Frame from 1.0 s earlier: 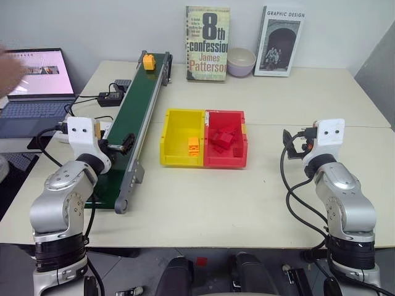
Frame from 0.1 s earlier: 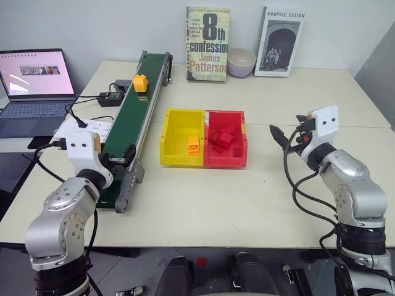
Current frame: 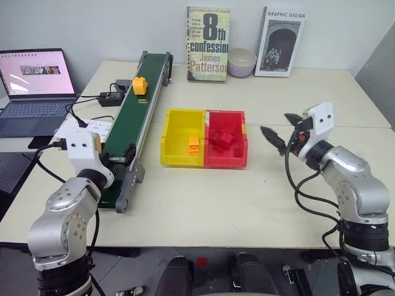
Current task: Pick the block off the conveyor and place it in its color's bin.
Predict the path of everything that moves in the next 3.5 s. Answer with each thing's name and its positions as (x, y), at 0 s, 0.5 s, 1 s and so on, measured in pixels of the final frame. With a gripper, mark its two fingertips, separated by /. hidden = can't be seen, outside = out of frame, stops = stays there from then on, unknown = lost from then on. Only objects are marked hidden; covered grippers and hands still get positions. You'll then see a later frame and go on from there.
yellow-orange toy block: (140, 86) (133, 100) (128, 117) (119, 134) (119, 137) (147, 108) (178, 122) (181, 131)
left gripper: (133, 145)/(104, 143) (130, 136)/(101, 134) (134, 136)/(105, 134) (134, 137)/(108, 135) (130, 137)/(111, 134) (159, 112)/(141, 104) (189, 125)/(173, 113) (189, 128)/(173, 109)
right gripper: (260, 126)/(285, 114) (224, 149)/(233, 124) (218, 155)/(226, 128) (219, 157)/(228, 131) (226, 155)/(236, 131) (234, 156)/(250, 132) (229, 164)/(247, 139) (228, 165)/(245, 140)

